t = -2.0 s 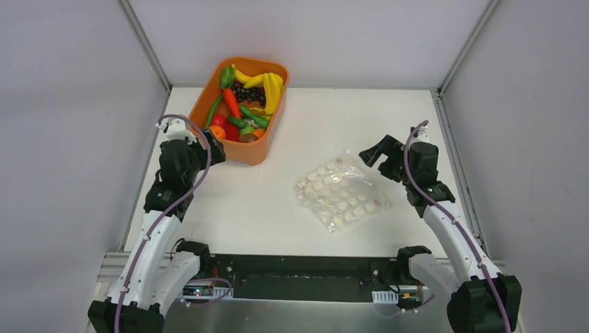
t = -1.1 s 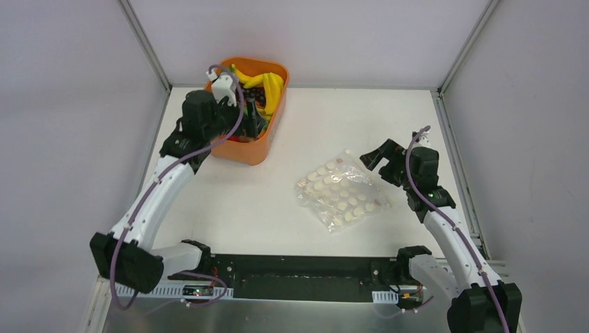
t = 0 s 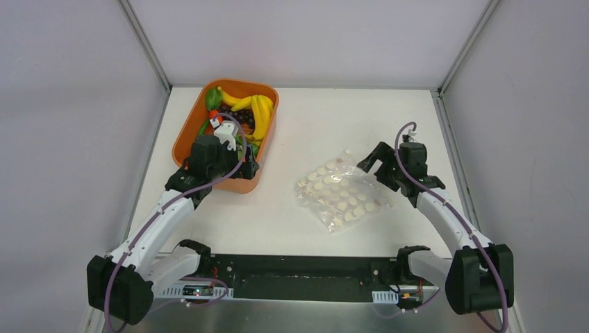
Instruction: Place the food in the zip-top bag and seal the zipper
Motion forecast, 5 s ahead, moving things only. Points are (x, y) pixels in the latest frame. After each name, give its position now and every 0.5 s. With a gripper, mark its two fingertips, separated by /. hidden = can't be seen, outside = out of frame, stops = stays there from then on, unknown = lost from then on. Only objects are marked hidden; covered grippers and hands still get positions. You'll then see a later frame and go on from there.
orange bin of toy food: (226, 135) (220, 141) (220, 141) (224, 144) (227, 148) (228, 148) (229, 149) (227, 148) (223, 145) stops
clear dotted zip-top bag: (341, 191) (341, 191) (341, 191) (340, 191) (339, 191) (336, 192) (333, 192) (330, 193) (326, 194) stops
yellow banana bunch: (261, 116) (254, 119) (254, 119) (259, 122) (264, 125) stops
single yellow banana: (248, 103) (242, 107) (242, 107) (245, 111) stops
robot's left gripper: (234, 162)/(257, 165) (240, 154)/(263, 156) (259, 153)/(279, 158) (264, 181)/(280, 190) (258, 183)/(276, 193) (269, 182)/(286, 195) (284, 185)/(301, 201) (269, 189)/(289, 202) (273, 191)/(294, 202) (289, 202)/(308, 212) (293, 204)/(312, 213)
robot's right gripper: (359, 165)/(378, 177) (362, 165)/(381, 179) (363, 164)/(382, 178) (366, 169)/(385, 183) (369, 177)/(378, 183) (369, 176)/(376, 181) (364, 177)/(370, 180) (364, 180)/(364, 180) (356, 178)/(363, 182) (349, 179)/(354, 182) (346, 180)/(348, 181)

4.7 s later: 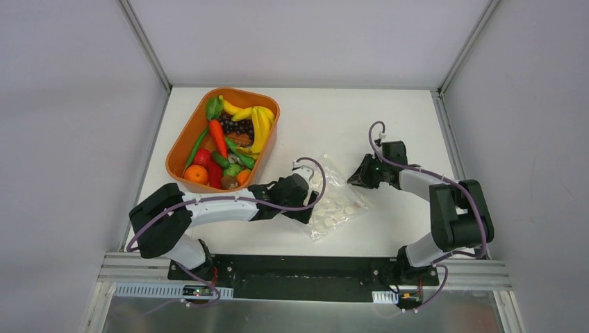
clear dotted zip-top bag: (324, 198) (325, 198) (333, 183) (342, 168) (325, 187) (312, 197) (312, 199) (311, 200) (312, 200) (305, 197) (299, 193)
robot's left gripper: (291, 205)/(311, 214) (294, 204)/(313, 213) (293, 203)/(312, 214) (294, 183)/(315, 197) (300, 169)/(323, 180) (308, 150)/(332, 156) (315, 160)/(338, 164) (320, 166)/(333, 169) (326, 168)/(328, 168) (323, 174)/(323, 174) (322, 170)/(322, 170)
robot's right gripper: (348, 181)/(351, 182) (348, 180)/(353, 183) (351, 179)/(351, 179) (366, 160)/(366, 160) (349, 175)/(349, 175) (338, 182)/(338, 182) (334, 183)/(334, 183) (333, 184)/(333, 184) (331, 185)/(331, 185) (337, 177)/(346, 174) (327, 173)/(337, 171)

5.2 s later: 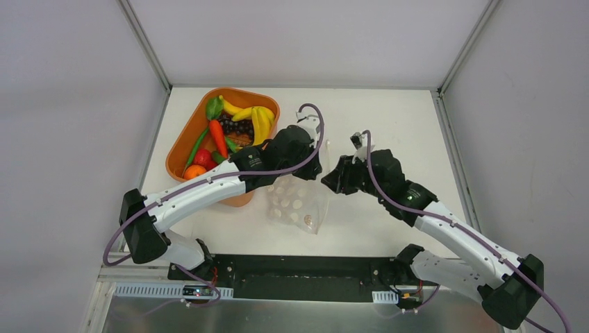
clear dotted zip-top bag: (300, 191) (306, 185) (331, 159) (322, 153) (316, 156) (317, 155) (317, 155) (321, 159) stops
robot's left gripper: (322, 169)/(322, 169) (312, 165)/(312, 165) (313, 153)/(330, 160) (304, 159)/(318, 164) (291, 152)/(292, 153) (293, 141)/(296, 141) (292, 145)/(301, 145) (288, 148)/(305, 149) (249, 138)/(273, 137) (227, 152)/(247, 136) (239, 157)/(249, 141)
robot's right gripper: (323, 180)/(329, 178) (337, 173)/(337, 173) (340, 150)/(340, 150) (326, 141)/(326, 141) (332, 148)/(332, 148) (342, 141)/(342, 141) (333, 148)/(333, 148) (340, 156)/(340, 156) (334, 154)/(334, 154) stops

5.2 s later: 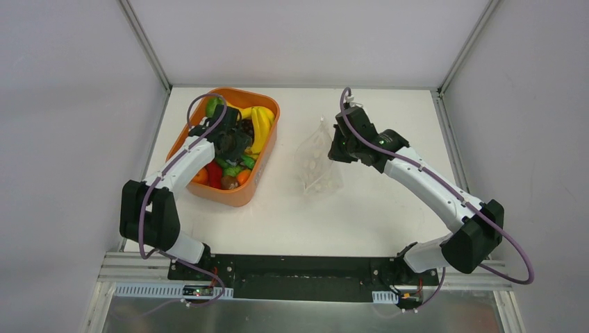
clear dotted zip-top bag: (319, 161) (319, 161) (319, 159) (318, 159) (318, 158) (323, 159) (329, 160) (331, 164) (332, 168) (332, 169) (326, 166)
yellow banana bunch: (260, 128) (260, 130) (251, 124) (278, 123) (306, 121) (308, 127) (310, 133) (312, 137) (314, 141) (314, 144) (314, 138)
robot's left gripper: (243, 158)/(249, 146) (240, 151)/(240, 150) (229, 143)/(230, 142) (260, 137)/(261, 136) (284, 139)/(284, 138) (293, 147)/(293, 146) (285, 151)/(286, 150) (294, 150)/(295, 149) (295, 156)/(295, 155) (293, 157)/(294, 156) (287, 147)/(288, 146)
robot's right gripper: (331, 154)/(331, 154) (331, 154)/(331, 154) (329, 152)/(329, 152) (325, 147)/(325, 147) (324, 144)/(324, 144) (327, 142)/(327, 142) (326, 139)/(326, 139) (328, 146)/(328, 146) (326, 145)/(326, 145) (324, 140)/(324, 140) (323, 150)/(323, 150)

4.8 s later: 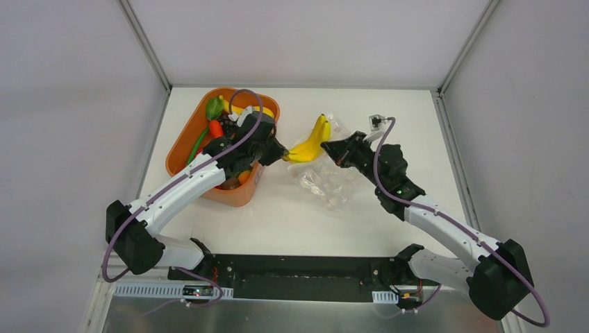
clear dotted zip-top bag: (329, 166) (324, 167) (335, 170) (335, 170) (331, 168) (327, 162) (324, 159) (322, 165) (325, 165) (327, 165) (316, 153)
yellow banana bunch: (312, 143) (318, 133) (323, 140) (322, 145) (315, 152) (309, 150) (310, 147) (316, 162) (328, 178) (329, 178) (311, 167)
robot's left gripper: (286, 153)/(287, 152) (294, 141)/(295, 141) (304, 152)/(305, 152) (295, 157)/(297, 157) (289, 156)/(291, 156) (279, 154)/(280, 154) (283, 146)/(284, 146) (292, 154)/(295, 153) (274, 152)/(295, 147) (288, 154)/(307, 154) (300, 150)/(300, 150)
robot's right gripper: (323, 143)/(323, 143) (326, 145)/(326, 145) (332, 140)/(332, 140) (335, 138)/(335, 138) (333, 140)/(333, 140) (328, 145)/(328, 145) (319, 148)/(319, 148) (314, 149)/(314, 149) (325, 143)/(325, 143) stops

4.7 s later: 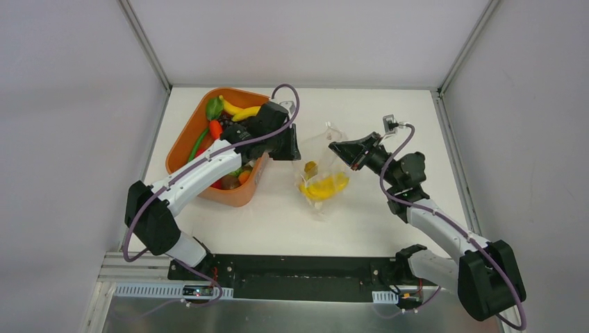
clear dotted zip-top bag: (323, 171) (309, 136) (314, 156) (325, 156) (325, 156) (325, 156) (325, 156) (325, 156) (325, 156) (324, 156) (320, 156)
yellow banana bunch: (323, 185) (299, 150) (312, 169) (327, 173) (328, 173) (327, 173) (327, 173) (327, 173) (327, 173) (326, 173) (321, 172)
single yellow banana: (251, 113) hidden hidden (256, 113) (256, 113) (256, 113) (256, 114) (255, 117) (245, 121) (272, 121) (302, 124)
robot's left gripper: (298, 157)/(301, 157) (301, 129)/(301, 129) (301, 146)/(303, 146) (266, 133)/(288, 132) (234, 119)/(256, 112) (230, 118)/(242, 100) (235, 124)/(241, 106) (240, 122)/(242, 115) (226, 116)/(228, 110) (258, 92)/(262, 87) (297, 89)/(302, 85)
robot's right gripper: (331, 144)/(331, 144) (328, 127)/(328, 127) (328, 138)/(328, 138) (328, 141)/(328, 141) (328, 142)/(328, 142) (329, 142)/(329, 142) (328, 142)/(328, 142) (328, 142)/(328, 142) (328, 142)/(328, 142) (326, 141)/(326, 141) (325, 138)/(325, 138)

